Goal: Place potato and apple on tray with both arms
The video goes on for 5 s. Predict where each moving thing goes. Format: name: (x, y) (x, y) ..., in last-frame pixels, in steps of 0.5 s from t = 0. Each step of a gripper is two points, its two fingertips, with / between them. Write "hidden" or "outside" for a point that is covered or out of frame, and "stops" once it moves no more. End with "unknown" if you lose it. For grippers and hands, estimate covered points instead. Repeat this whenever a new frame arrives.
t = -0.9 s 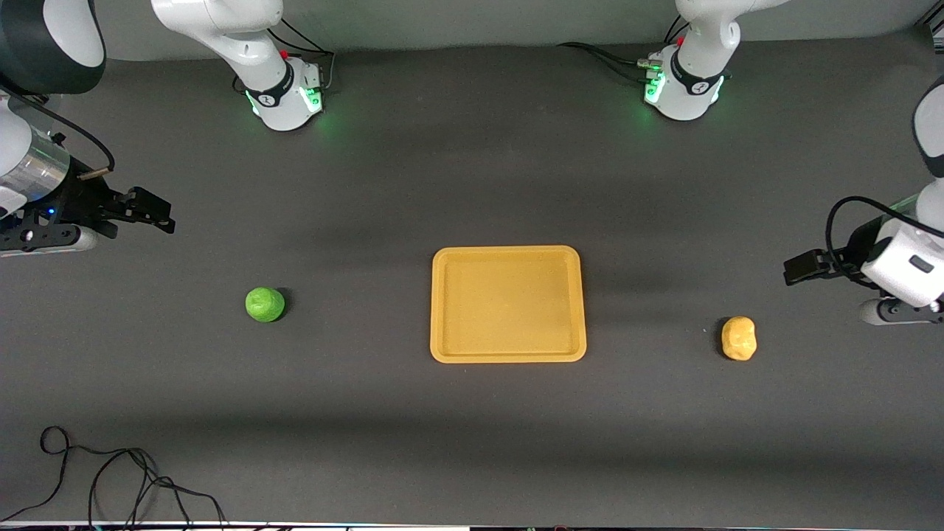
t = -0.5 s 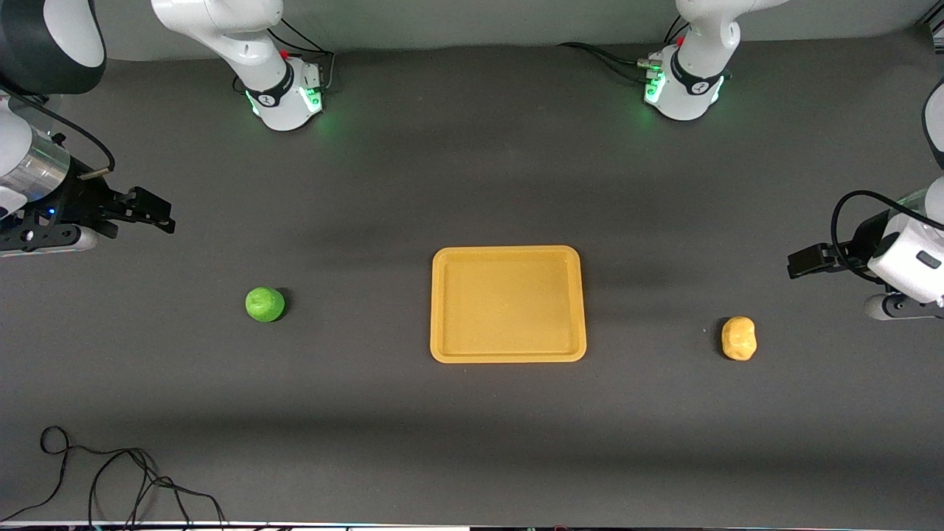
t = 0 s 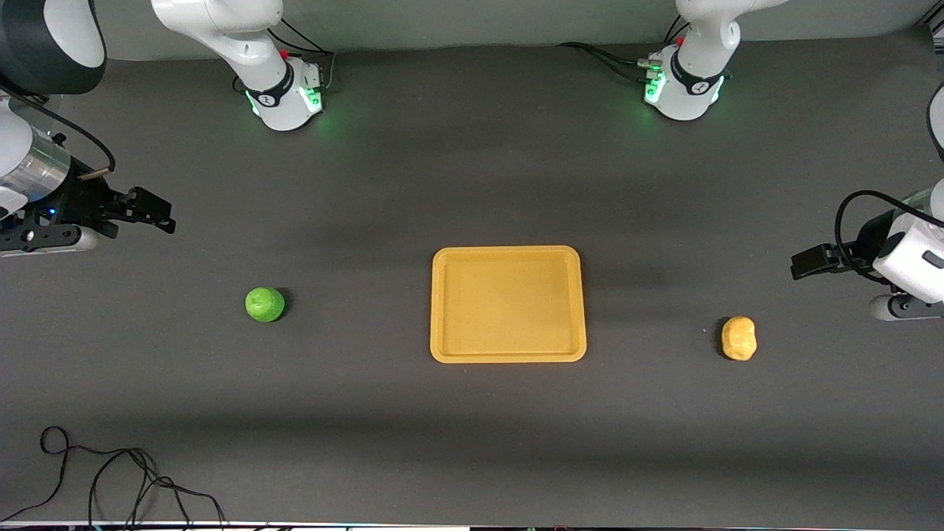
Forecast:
green apple: (264, 304) (264, 304) (264, 304) (264, 304) (264, 304) (262, 304) (247, 301) (243, 296) (284, 291) (331, 293) (355, 297)
yellow potato: (739, 338) (739, 338) (738, 337) (735, 336) (733, 334) (732, 333) (727, 321) (698, 304) hidden hidden hidden
robot's left gripper: (796, 274)/(855, 269) (773, 324)/(827, 321) (741, 341)/(789, 341) (725, 341)/(770, 341) (713, 344)/(755, 344) (715, 342)/(750, 343) (721, 342)/(748, 342) (688, 315)/(718, 312) (601, 294)/(629, 288) (539, 299)/(565, 292) (543, 306)/(571, 299)
robot's right gripper: (119, 233)/(171, 228) (122, 233)/(174, 229) (135, 242)/(186, 238) (200, 282)/(242, 279) (231, 305)/(268, 303) (238, 308)/(274, 306) (238, 312)/(266, 310) (222, 300)/(253, 298) (261, 294)/(293, 295) (327, 291)/(358, 296) (337, 299)/(367, 305)

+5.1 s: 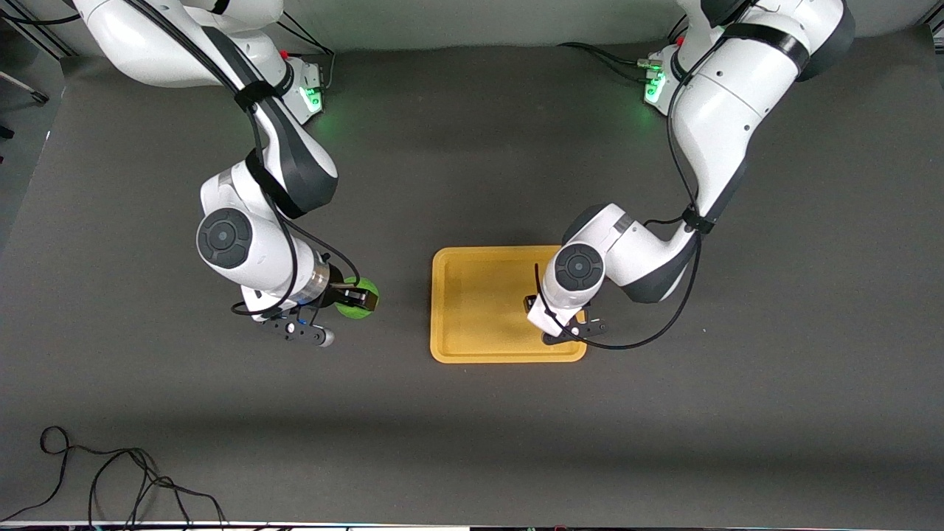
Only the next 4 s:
green apple: (357, 298) (403, 308) (480, 307) stops
robot's left gripper: (539, 307)/(575, 299) (580, 319)/(622, 312) (712, 303)/(764, 306) (817, 262)/(882, 264) (832, 258)/(899, 258) (830, 254)/(896, 254) (833, 252)/(897, 250) (814, 246)/(878, 247) (810, 245)/(872, 246)
robot's right gripper: (339, 298)/(369, 306) (385, 306)/(413, 318) (468, 304)/(494, 317) (472, 305)/(496, 318) (463, 305)/(497, 324) (383, 293)/(425, 311) (248, 275)/(299, 286) (100, 235)/(153, 247) (90, 226)/(141, 232)

